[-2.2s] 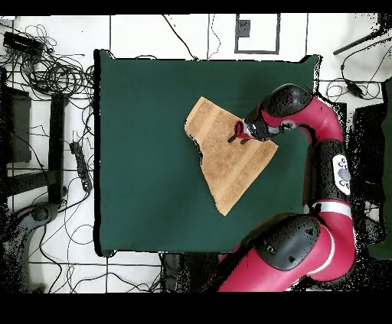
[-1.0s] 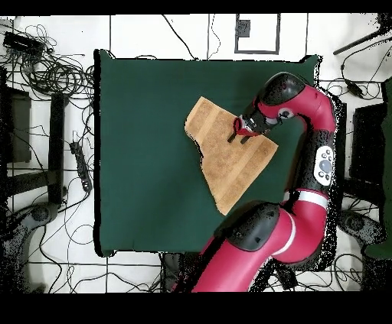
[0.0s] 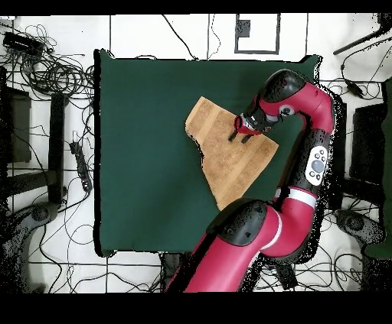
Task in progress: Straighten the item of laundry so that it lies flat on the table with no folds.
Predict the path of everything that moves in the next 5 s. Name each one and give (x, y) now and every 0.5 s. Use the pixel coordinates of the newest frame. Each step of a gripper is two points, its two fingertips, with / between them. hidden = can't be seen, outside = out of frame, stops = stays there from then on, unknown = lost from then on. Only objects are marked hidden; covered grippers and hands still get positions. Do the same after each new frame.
gripper: (233, 141)/(242, 142) (233, 141)/(242, 142) (233, 141)/(243, 142) (233, 140)/(243, 142) (231, 132)/(241, 132) (214, 123)/(225, 121) (210, 130)/(221, 129) (212, 129)/(223, 128) (215, 126)/(226, 126) (215, 124)/(226, 125) (217, 121)/(228, 122)

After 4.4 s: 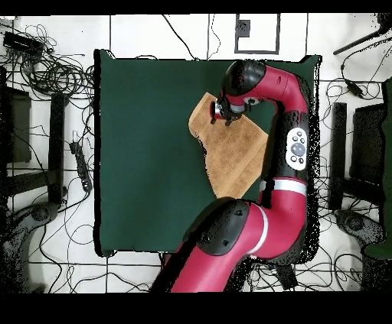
tan towel: (233, 147) (234, 146) (235, 146) (235, 145) (236, 144) (236, 140) (234, 132) (231, 124) stops
gripper: (215, 124)/(226, 125) (216, 122)/(227, 123) (217, 120)/(228, 122) (217, 119)/(229, 121) (220, 116)/(231, 119) (220, 110)/(230, 114) (216, 103)/(227, 107) (214, 92)/(225, 97) (218, 85)/(228, 89) (262, 117)/(271, 118) (270, 143)/(282, 144)

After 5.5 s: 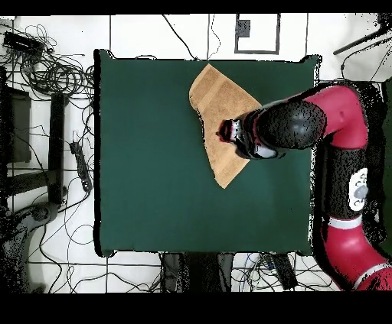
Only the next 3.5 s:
gripper: (226, 133)/(239, 135) (202, 131)/(215, 132) (193, 135)/(205, 136) (198, 124)/(210, 126) (204, 112)/(215, 116) (204, 110)/(215, 114) (196, 113)/(206, 117) (195, 111)/(206, 115)

